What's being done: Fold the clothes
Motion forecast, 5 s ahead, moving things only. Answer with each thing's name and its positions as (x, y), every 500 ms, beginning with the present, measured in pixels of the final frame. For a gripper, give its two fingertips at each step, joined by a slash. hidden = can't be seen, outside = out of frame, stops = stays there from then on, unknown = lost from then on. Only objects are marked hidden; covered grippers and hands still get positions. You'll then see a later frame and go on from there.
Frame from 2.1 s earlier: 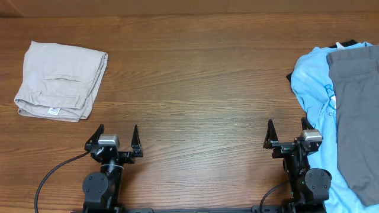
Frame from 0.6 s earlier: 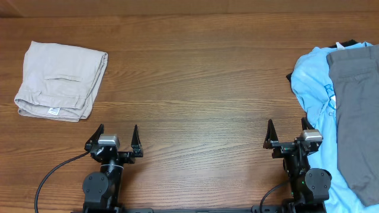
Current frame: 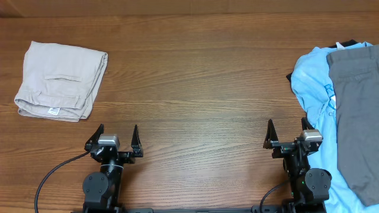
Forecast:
robot's right gripper: (271, 120)/(302, 119) (271, 120)/(302, 119) (271, 120)/(302, 119) (283, 117)/(318, 117) (314, 83)/(357, 89) (324, 31)/(364, 39) (340, 54)/(369, 58) (332, 56)/(358, 58) (323, 68)/(344, 70) (332, 69)/(339, 70) (326, 66)/(343, 67)

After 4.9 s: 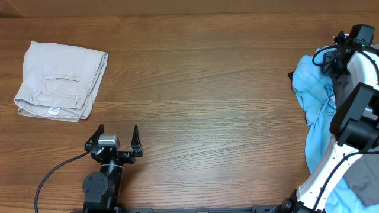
dark gray shorts: (362, 120) (362, 121) (362, 121) (362, 121) (355, 116) (347, 110) (274, 96) (215, 93) (204, 93) stops
robot's right gripper: (326, 66)/(343, 68) (342, 63)/(355, 66) (340, 65)/(352, 69) (342, 65)/(345, 66) (347, 60)/(347, 60) (320, 41)/(320, 41) (207, 41)/(207, 41) (148, 77)/(166, 72) (207, 66)/(238, 67) (245, 72)/(277, 80) (245, 75)/(276, 83)

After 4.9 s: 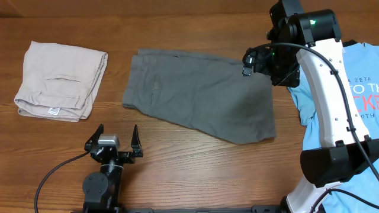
robot's left gripper: (104, 125)/(135, 126) (104, 125)/(135, 126) (97, 121)/(132, 123) (83, 83)/(124, 84) (99, 41)/(132, 43) (126, 54)/(147, 59) (132, 50)/(152, 56) (133, 51)/(153, 57) (135, 54)/(151, 59) (142, 56)/(142, 56) (138, 50)/(138, 50)
robot's right gripper: (245, 75)/(276, 83) (246, 75)/(278, 83) (246, 72)/(277, 79) (246, 71)/(277, 79) (246, 72)/(278, 79) (247, 74)/(279, 81) (247, 73)/(279, 81) (247, 73)/(279, 80) (247, 72)/(279, 79) (247, 72)/(279, 79) (274, 59)/(303, 69)

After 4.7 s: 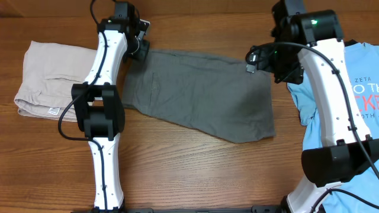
dark gray shorts: (203, 92) (202, 92) (201, 92) (201, 92) (201, 92) (201, 92) (201, 92) (201, 92) (200, 93) (201, 86) (201, 78)
robot's left gripper: (140, 53)/(140, 53) (137, 51)/(138, 51) (137, 52)/(138, 52) (137, 52)/(138, 52) (137, 52)/(138, 52) (137, 52)/(138, 52) (137, 52)/(138, 52) (137, 53)/(138, 53) (136, 69)/(137, 69) (140, 80)/(140, 80) (143, 59)/(143, 58)
robot's right gripper: (252, 70)/(284, 79) (275, 59)/(303, 64) (268, 56)/(288, 50) (251, 71)/(264, 62) (244, 70)/(257, 59) (248, 69)/(262, 59) (252, 70)/(259, 66) (256, 71)/(256, 71) (257, 82)/(257, 82) (253, 84)/(253, 84) (254, 64)/(254, 64)

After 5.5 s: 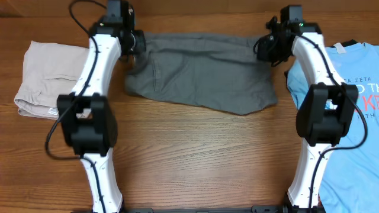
dark gray shorts: (202, 71) (201, 72) (199, 78) (198, 89) (197, 99) (196, 106) (196, 106) (196, 108) (195, 111) stops
robot's left gripper: (137, 44)/(137, 44) (127, 71)/(127, 71) (126, 90)/(126, 90) (127, 122)/(127, 122) (117, 136)/(130, 134) (135, 107)/(135, 107) (160, 128)/(160, 128) (159, 133)/(159, 133) (157, 133)/(157, 133) (158, 132)/(158, 132) (158, 129)/(158, 129)
robot's right gripper: (260, 56)/(260, 56) (272, 81)/(272, 81) (270, 111)/(270, 111) (267, 149)/(267, 149) (263, 155)/(273, 159) (265, 130)/(268, 131) (251, 146)/(251, 146) (248, 180)/(248, 180) (245, 176)/(245, 176) (255, 132)/(255, 132) (256, 121)/(256, 121)

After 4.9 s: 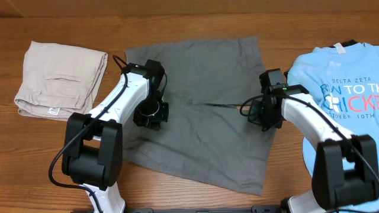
dark gray shorts: (196, 111) (196, 111) (196, 111) (196, 111) (196, 111) (192, 104) (189, 99) stops
robot's left gripper: (158, 129)/(158, 129) (159, 126)/(159, 126) (138, 68)/(138, 68) (134, 66)/(134, 66) (140, 82)/(140, 82) (139, 58)/(139, 58) (142, 58)/(146, 57) (103, 69)/(123, 64) (106, 101)/(125, 98) (96, 131)/(124, 123) (91, 130)/(117, 118)
robot's right gripper: (257, 121)/(257, 121) (259, 114)/(259, 114) (260, 76)/(282, 82) (258, 72)/(289, 81) (258, 73)/(289, 81) (258, 72)/(289, 81) (258, 73)/(289, 81) (258, 73)/(289, 81) (251, 75)/(281, 84) (235, 113)/(258, 124) (229, 154)/(247, 163)

